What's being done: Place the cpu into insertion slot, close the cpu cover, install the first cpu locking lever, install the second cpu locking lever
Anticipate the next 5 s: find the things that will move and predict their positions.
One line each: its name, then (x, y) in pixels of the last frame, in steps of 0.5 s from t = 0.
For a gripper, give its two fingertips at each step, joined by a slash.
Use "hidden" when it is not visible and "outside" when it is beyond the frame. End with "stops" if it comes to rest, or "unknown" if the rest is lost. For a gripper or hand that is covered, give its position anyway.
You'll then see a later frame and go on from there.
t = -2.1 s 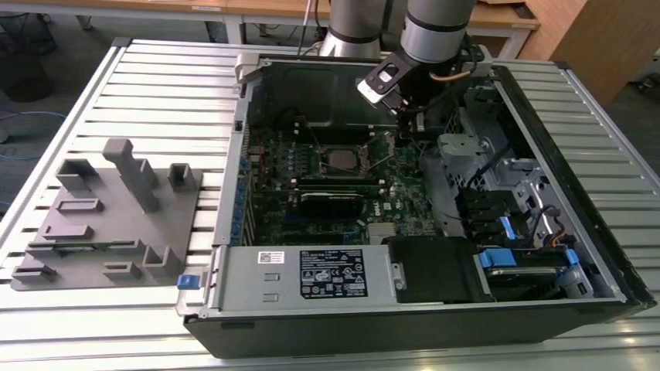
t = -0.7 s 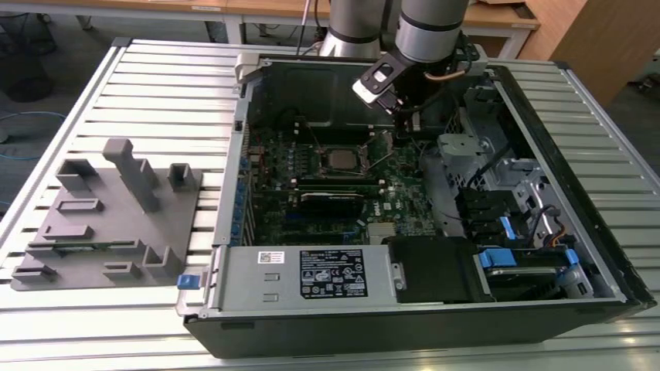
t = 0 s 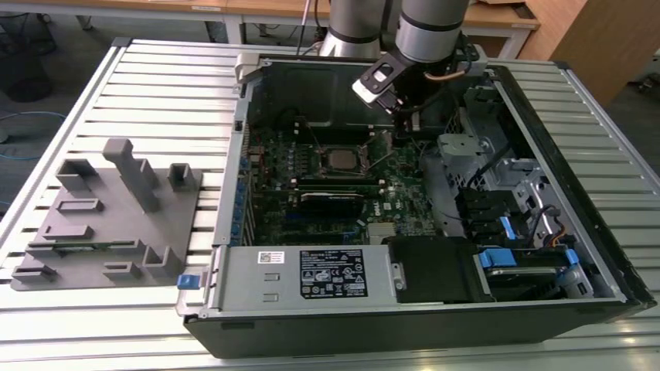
metal cpu socket cover: (378, 149) (378, 149) (374, 149) (366, 150) (359, 151) (351, 153) (343, 156) stops
gripper: (396, 153)/(396, 152) (394, 153)/(394, 153) (393, 153)/(393, 153) (388, 153)/(388, 153) (381, 153)/(381, 153) (374, 153)/(374, 152) (369, 153)/(369, 152) (368, 153)/(368, 153) (366, 153)/(366, 153) stops

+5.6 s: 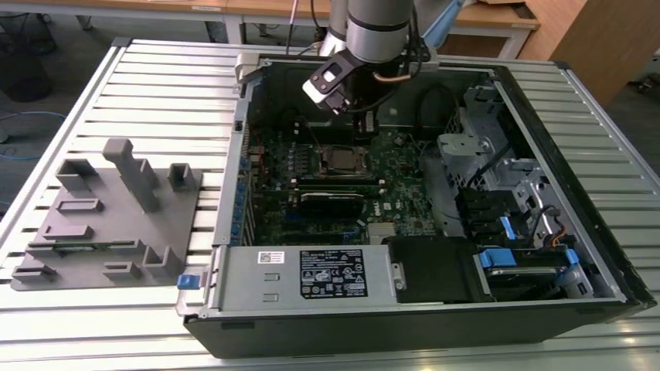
gripper: (360, 154)/(359, 154) (353, 156)/(353, 156) (348, 159)/(348, 159) stops

